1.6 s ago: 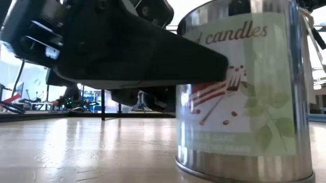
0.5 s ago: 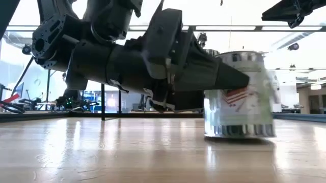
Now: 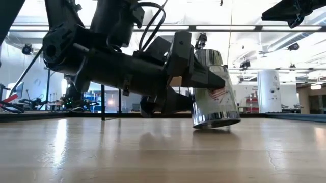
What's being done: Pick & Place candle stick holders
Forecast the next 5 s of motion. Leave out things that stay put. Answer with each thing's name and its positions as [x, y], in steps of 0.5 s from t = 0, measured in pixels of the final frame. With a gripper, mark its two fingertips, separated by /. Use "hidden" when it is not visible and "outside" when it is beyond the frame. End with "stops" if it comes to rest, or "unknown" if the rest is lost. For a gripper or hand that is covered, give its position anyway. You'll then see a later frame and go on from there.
silver candle tin with green label: [213, 97] [185, 86] [159, 74] [139, 55] [133, 55] [130, 59] [129, 62] stops
robot's left gripper: [194, 112]/[213, 94] [174, 95]/[192, 85] [151, 71]/[165, 58] [132, 52]/[144, 39] [124, 48]/[135, 39] [121, 53]/[133, 46] [122, 60]/[134, 54] [121, 62]/[133, 55] stops

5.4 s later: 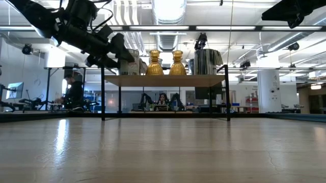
robot's left gripper: [120, 62]/[133, 55] [117, 60]/[129, 54] [113, 56]/[124, 48] [112, 1]/outside outside outside outside [80, 13]/outside [79, 42]/[71, 32] [81, 49]/[75, 43] [82, 50]/[76, 44]

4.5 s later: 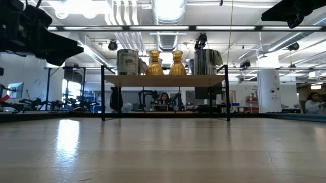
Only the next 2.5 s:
robot's right gripper: [262, 17]/[262, 19] [262, 17]/[262, 19] [260, 10]/[260, 13] outside [261, 26]/[257, 29] [259, 47]/[256, 49]

